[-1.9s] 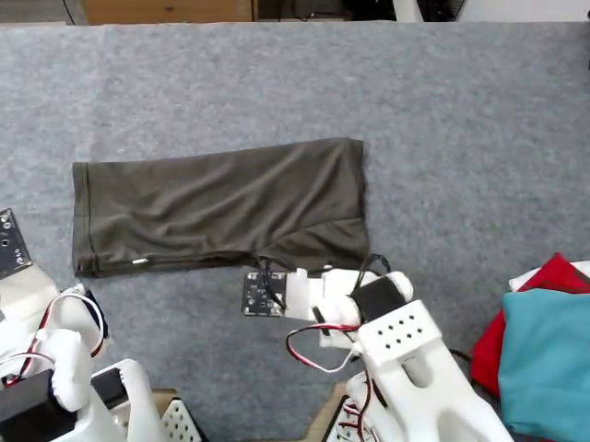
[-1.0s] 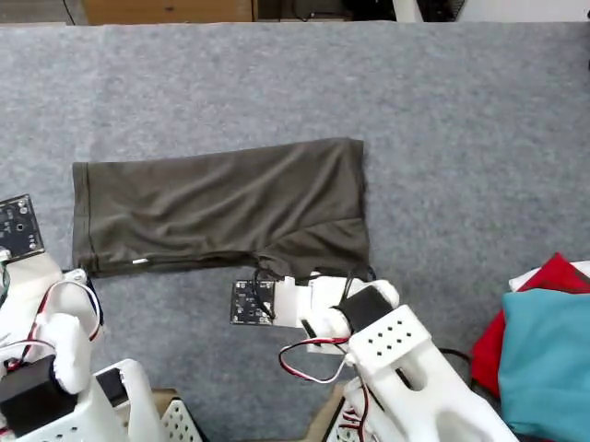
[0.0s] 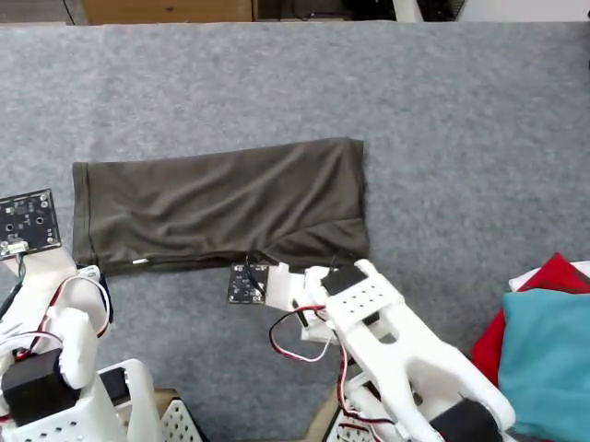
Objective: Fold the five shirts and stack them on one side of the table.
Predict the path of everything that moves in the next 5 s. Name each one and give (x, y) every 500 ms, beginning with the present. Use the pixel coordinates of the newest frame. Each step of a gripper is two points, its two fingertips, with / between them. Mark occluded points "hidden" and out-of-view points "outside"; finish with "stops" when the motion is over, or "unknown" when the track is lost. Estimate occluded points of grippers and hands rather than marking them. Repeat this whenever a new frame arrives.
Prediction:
left gripper: (108, 310)/(105, 296) (108, 310)/(105, 296) (108, 311)/(106, 296) (108, 313)/(106, 298) (109, 316)/(107, 301) (110, 318)/(109, 304) stops
right gripper: (327, 319)/(297, 314) (322, 318)/(307, 315) (318, 288)/(309, 285) (316, 235)/(308, 231) (320, 204)/(312, 200) (324, 204)/(300, 197) (326, 247)/(298, 244) (325, 261)/(298, 260) (324, 266)/(296, 265) (323, 272)/(295, 271) (321, 280)/(294, 281)

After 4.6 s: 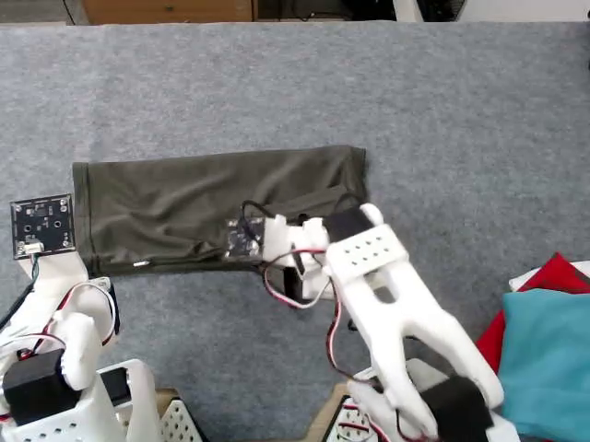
left gripper: (114, 320)/(112, 305) (114, 320)/(112, 305) (114, 320)/(112, 305) (114, 320)/(112, 305) (114, 320)/(112, 305) (114, 320)/(112, 305) (114, 319)/(112, 305) (114, 319)/(112, 304) (144, 275)/(140, 261) (226, 248)/(223, 234) (306, 248)/(306, 235)
right gripper: (323, 273)/(295, 272) (320, 282)/(293, 283) (317, 291)/(292, 294) (314, 293)/(291, 297) (310, 268)/(293, 269) (306, 242)/(294, 241) (311, 214)/(302, 211) (316, 203)/(305, 200) (334, 196)/(320, 189) (367, 195)/(352, 184) (400, 196)/(388, 184)

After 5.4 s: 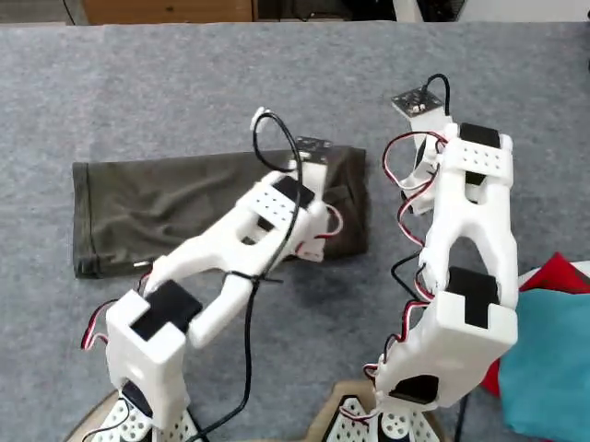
left gripper: (299, 246)/(300, 235) (281, 231)/(281, 221) (266, 226)/(266, 216) (263, 225)/(263, 215) (260, 219)/(260, 209) (249, 201)/(248, 191) (183, 178)/(178, 165) (151, 196)/(144, 178) (119, 214)/(109, 191) (93, 226)/(82, 202) (91, 215)/(86, 205)
right gripper: (420, 194)/(408, 181) (372, 183)/(358, 168) (356, 194)/(342, 177) (359, 197)/(349, 185) (364, 198)/(357, 189) (373, 197)/(359, 179) (385, 191)/(373, 171) (390, 191)/(377, 172) (395, 192)/(382, 173) stops

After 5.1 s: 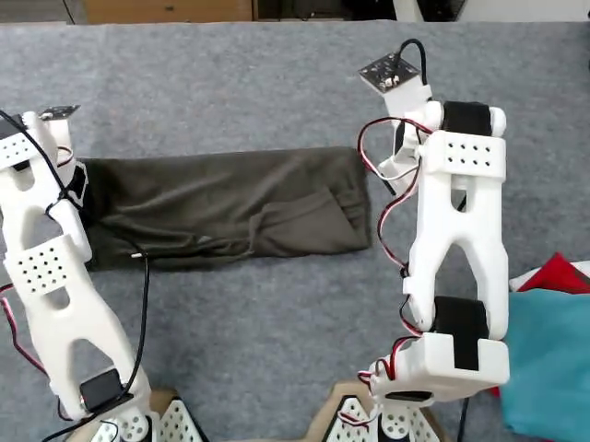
dark olive shirt: (223, 207) (226, 207) (241, 206) (268, 204) (283, 203) (288, 203) stops
left gripper: (90, 213)/(87, 205) (96, 200)/(93, 192) (144, 183)/(143, 175) (245, 186)/(246, 179) (307, 188)/(309, 180) (326, 192)/(328, 185) (333, 198)/(338, 178) (330, 173)/(333, 150) (239, 167)/(237, 151) (194, 177)/(190, 164) (145, 197)/(140, 184)
right gripper: (399, 192)/(387, 173) (408, 193)/(397, 173) (437, 200)/(428, 180) (477, 214)/(470, 193) (490, 227)/(482, 207) (483, 233)/(476, 213) (480, 236)/(474, 215) (480, 236)/(474, 215) (395, 209)/(382, 191) (326, 191)/(311, 175) (300, 185)/(287, 172)

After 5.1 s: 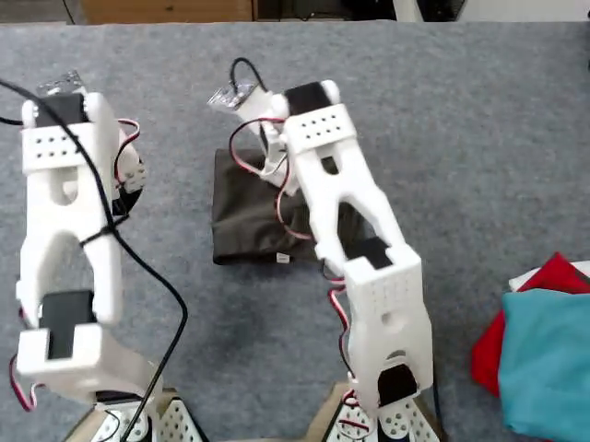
left gripper: (134, 202)/(129, 189) (129, 215)/(124, 202) (140, 224)/(135, 211) (163, 228)/(160, 215) (164, 235)/(160, 222) (164, 235)/(160, 222) (164, 235)/(160, 222) (178, 227)/(175, 214) (214, 223)/(212, 210) (246, 237)/(244, 226) (246, 234)/(244, 223)
right gripper: (296, 184)/(284, 172) (322, 157)/(314, 149) (345, 142)/(332, 129) (321, 159)/(305, 144) (313, 185)/(298, 171) (324, 205)/(313, 194) (336, 227)/(328, 217) (345, 222)/(334, 207) (341, 184)/(329, 170) (337, 171)/(329, 163) (350, 164)/(341, 154)

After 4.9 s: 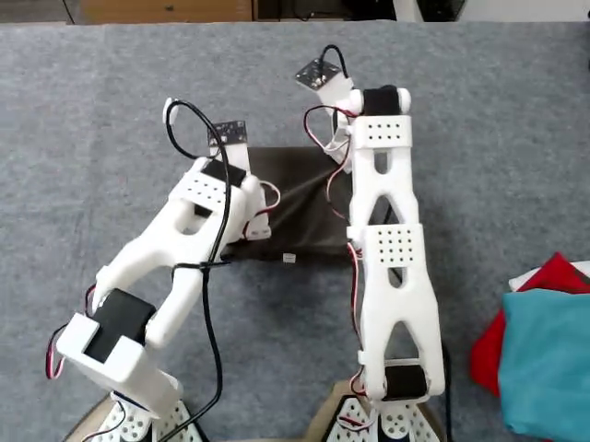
left gripper: (247, 238)/(245, 227) (240, 219)/(237, 207) (206, 255)/(205, 242) (173, 291)/(174, 276) (139, 305)/(140, 290) (118, 301)/(118, 287) (117, 295)/(117, 280) (117, 295)/(117, 280) (118, 296)/(118, 281) (119, 298)/(119, 284) (120, 300)/(120, 285)
right gripper: (352, 168)/(345, 159) (341, 148)/(326, 132) (341, 191)/(334, 171) (342, 234)/(341, 211) (316, 254)/(322, 229) (290, 257)/(301, 233) (289, 255)/(305, 231) (290, 241)/(312, 216) (297, 239)/(321, 215) stops

